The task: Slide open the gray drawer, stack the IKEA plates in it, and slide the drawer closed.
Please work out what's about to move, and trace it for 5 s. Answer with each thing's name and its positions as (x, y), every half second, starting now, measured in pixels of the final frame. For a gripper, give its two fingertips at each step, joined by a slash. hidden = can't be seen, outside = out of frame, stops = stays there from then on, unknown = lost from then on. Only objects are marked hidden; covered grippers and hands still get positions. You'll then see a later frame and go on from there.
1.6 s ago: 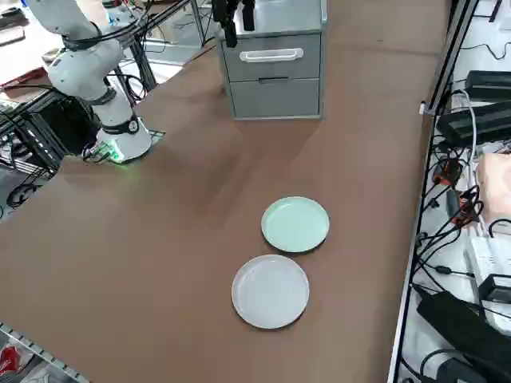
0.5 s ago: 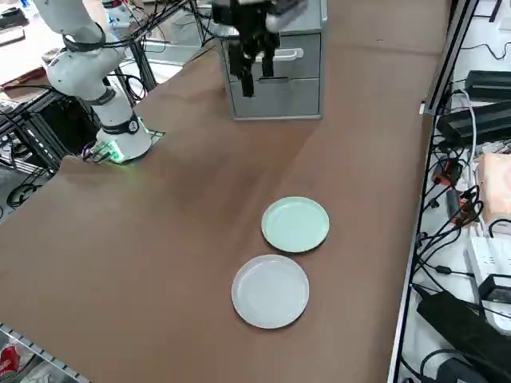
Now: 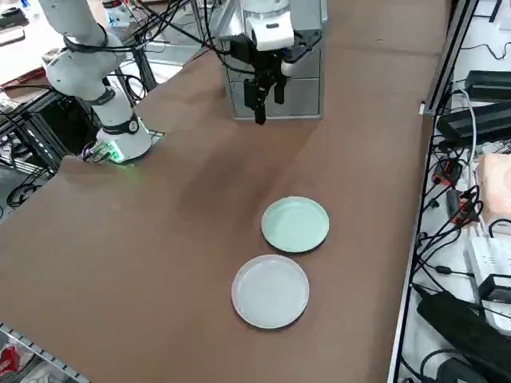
gray drawer with white handle: (272, 57) (272, 57) (272, 57) (272, 57) (272, 57) (272, 57) (272, 57) (272, 57) (272, 58) (271, 64) (269, 72)
gripper: (261, 122)/(280, 102) (280, 91)/(294, 70) (285, 67)/(290, 45) (276, 69)/(279, 45) (278, 70)/(281, 44) (279, 71)/(281, 46) (279, 77)/(280, 51) (279, 81)/(279, 56) (279, 82)/(279, 57) (278, 96)/(278, 70) (276, 110)/(275, 83)

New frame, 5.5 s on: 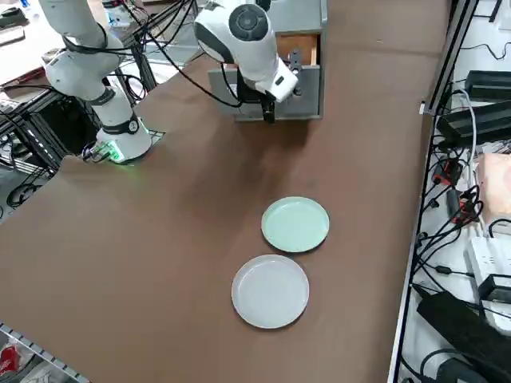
mint green plate: (295, 224) (295, 224) (295, 224) (295, 224) (295, 224) (295, 224) (295, 224) (295, 225) (294, 225) (292, 214) (289, 163)
gripper: (272, 121)/(270, 94) (266, 131)/(263, 102) (265, 128)/(261, 99) (249, 163)/(257, 129) (239, 200)/(262, 176) (244, 230)/(268, 213) (246, 246)/(270, 232) (253, 246)/(271, 236) (261, 242)/(266, 239) (264, 236)/(264, 236) (262, 189)/(262, 189)

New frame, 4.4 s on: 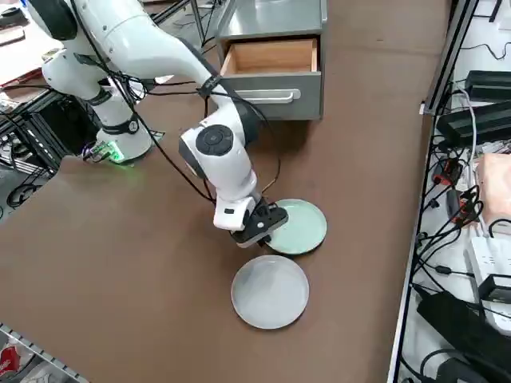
mint green plate: (293, 227) (289, 176) (286, 125) (266, 54) (261, 51) (260, 56) (262, 70) (266, 76) stops
gripper: (264, 241)/(264, 241) (264, 203)/(264, 203) (250, 136)/(250, 136) (235, 69)/(235, 69) (239, 55)/(239, 55) (246, 57)/(246, 57) (252, 62)/(253, 61) (255, 61)/(266, 47) (235, 99)/(254, 79) (226, 189)/(253, 163) (217, 267)/(250, 247)

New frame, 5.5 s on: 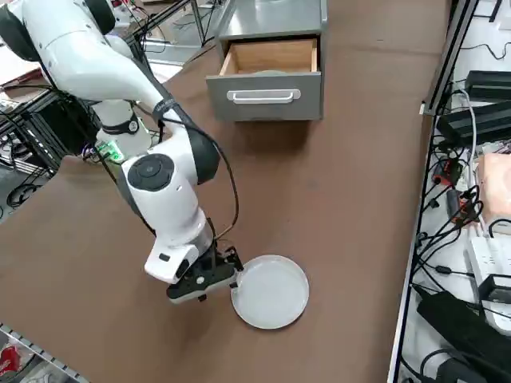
white plate: (270, 291) (270, 291) (267, 292) (264, 293) (264, 289) (265, 227) (266, 146) (267, 65) (267, 36) (268, 45) (269, 55)
gripper: (203, 298)/(234, 286) (210, 311)/(239, 300) (214, 313)/(240, 303) (226, 311)/(231, 309) (230, 309)/(231, 309) (228, 279)/(228, 279) (248, 192)/(248, 192) (251, 95)/(251, 95) (261, 54)/(261, 54) (259, 57)/(259, 57) (260, 60)/(260, 60)

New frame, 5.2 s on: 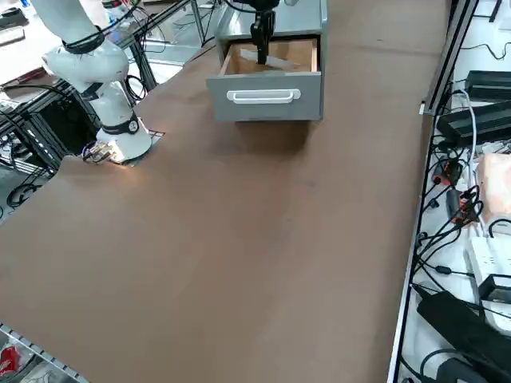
gray drawer with white handle: (266, 81) (266, 81) (266, 81) (266, 81) (266, 81) (267, 79) (269, 73) (270, 67) (272, 61) stops
white plate: (269, 60) (269, 67) (270, 74) (270, 77) (270, 77) (270, 77) hidden hidden hidden hidden hidden
gripper: (264, 62)/(264, 62) (267, 64)/(269, 62) (258, 62)/(270, 49) (247, 86)/(255, 69) (259, 109)/(261, 100) (265, 112)/(265, 112) (276, 96)/(276, 96) (281, 81)/(281, 81) (282, 70)/(282, 70) (282, 67)/(282, 66) (288, 56)/(296, 44)

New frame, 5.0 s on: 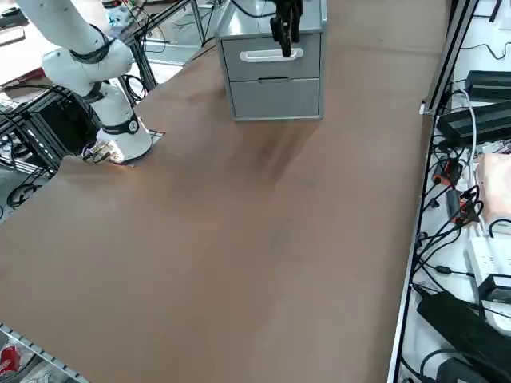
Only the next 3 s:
gripper: (288, 56)/(296, 44) (281, 53)/(296, 37) (270, 52)/(285, 38) (265, 57)/(283, 44) (261, 56)/(279, 40) (249, 47)/(268, 31) (237, 33)/(255, 15)

